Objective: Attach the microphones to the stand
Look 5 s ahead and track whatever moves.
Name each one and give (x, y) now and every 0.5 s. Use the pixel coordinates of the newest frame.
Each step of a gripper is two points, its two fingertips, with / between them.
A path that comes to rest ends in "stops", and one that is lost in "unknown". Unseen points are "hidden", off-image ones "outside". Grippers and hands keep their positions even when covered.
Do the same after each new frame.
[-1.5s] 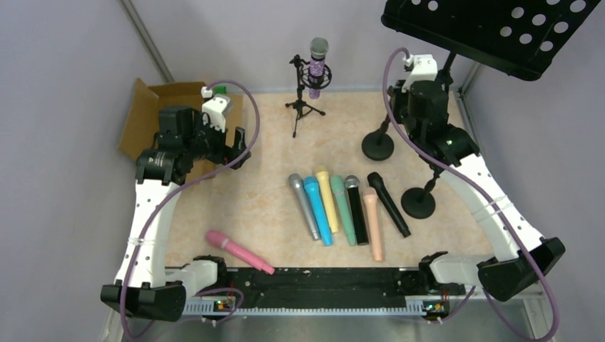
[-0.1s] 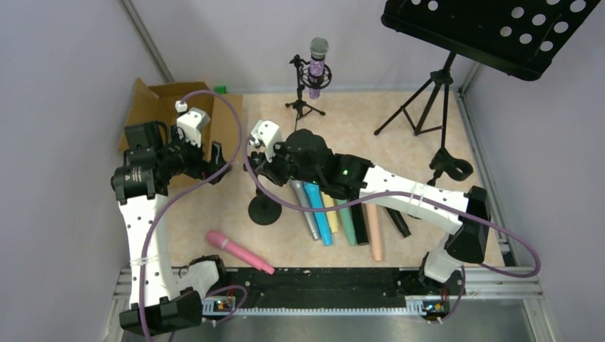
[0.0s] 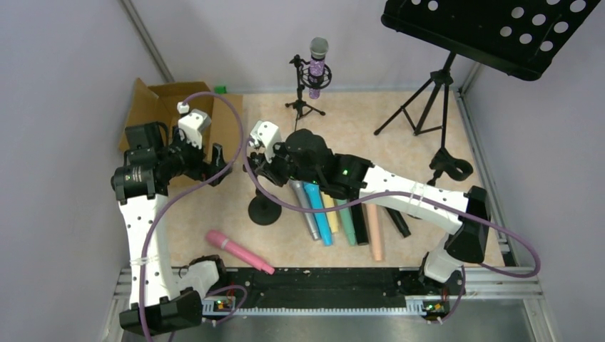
pink microphone: (239, 251) (239, 251) (239, 251) (239, 251) (240, 250) (248, 248) (276, 246) (289, 244) (292, 241) (297, 239) (311, 187)
robot's left gripper: (206, 156)/(231, 168) (215, 162)/(235, 183) (230, 149)/(244, 180) (245, 143)/(251, 176) (230, 144)/(247, 177) (224, 139)/(245, 170) (223, 140)/(245, 170) (224, 140)/(245, 170) (227, 140)/(247, 170) (233, 133)/(248, 166) (254, 144)/(255, 177)
robot's right gripper: (256, 169)/(259, 165) (258, 167)/(268, 147) (280, 178)/(292, 153) (282, 228)/(291, 204) (251, 268)/(258, 246) (251, 255)/(253, 250) (293, 254)/(297, 246) (286, 250)/(293, 234) (284, 248)/(289, 236) (292, 245)/(296, 238) (314, 195)/(320, 187)

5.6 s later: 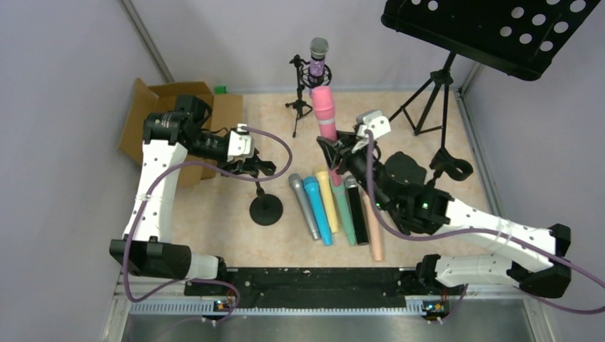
pink microphone: (328, 132) (300, 124) (304, 150) (323, 216) (319, 254) (314, 261) (317, 229) (325, 180) (332, 131) (312, 114) (297, 111)
robot's left gripper: (258, 154)/(256, 172) (256, 160)/(260, 177) (253, 153)/(260, 168) (250, 155)/(258, 170) (249, 155)/(257, 170) (248, 156)/(256, 171) (245, 151)/(258, 177) (249, 148)/(258, 180) stops
robot's right gripper: (321, 136)/(331, 131) (288, 124)/(298, 119) (287, 139)/(296, 134) (320, 224)/(326, 219) (314, 261)/(319, 254) (302, 265)/(310, 250) (297, 257)/(301, 248) (296, 233)/(302, 224) (325, 118)/(335, 113) (302, 105)/(312, 101) (286, 102)/(296, 96)

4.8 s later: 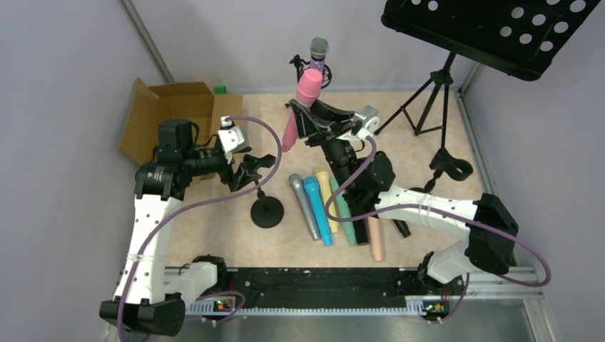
pink microphone: (302, 108) (290, 117) (279, 126) (274, 135) (272, 142) (270, 150) (274, 154) (280, 156) (280, 156) (280, 154) (266, 133)
robot's left gripper: (251, 150)/(262, 175) (257, 157)/(260, 164) (254, 159)/(259, 169) (254, 159)/(259, 170) (253, 159)/(258, 170) (249, 151)/(262, 180) (249, 154)/(261, 183) (244, 152)/(257, 182) (238, 153)/(254, 185) (237, 155)/(254, 187) (232, 149)/(251, 179)
robot's right gripper: (294, 98)/(304, 94) (279, 106)/(289, 101) (270, 119)/(279, 114) (265, 136)/(275, 131) (265, 142)/(275, 137) (258, 153)/(268, 146) (264, 159)/(286, 144) (275, 175)/(292, 147) (259, 186)/(269, 153) (267, 173)/(270, 161) (255, 154)/(260, 142)

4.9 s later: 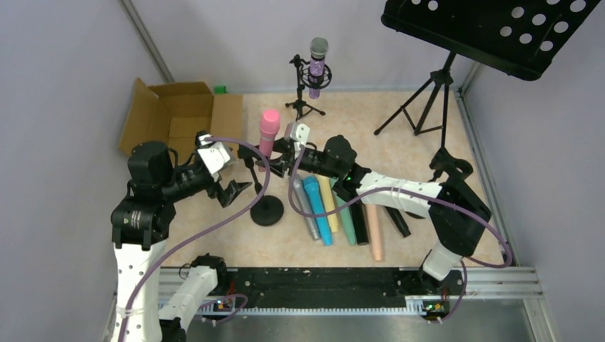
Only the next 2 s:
pink microphone: (268, 139) (254, 89) (260, 59) (264, 55) (269, 67)
black round-base microphone stand: (261, 190) (261, 136) (266, 120) (267, 105) (268, 109)
robot's left gripper: (233, 150)/(252, 180) (228, 144)/(249, 171) (221, 141)/(244, 165) stops
robot's right gripper: (256, 159)/(261, 147) (248, 104)/(257, 95) (254, 78)/(265, 73) (257, 69)/(267, 65) (259, 81)/(270, 77)

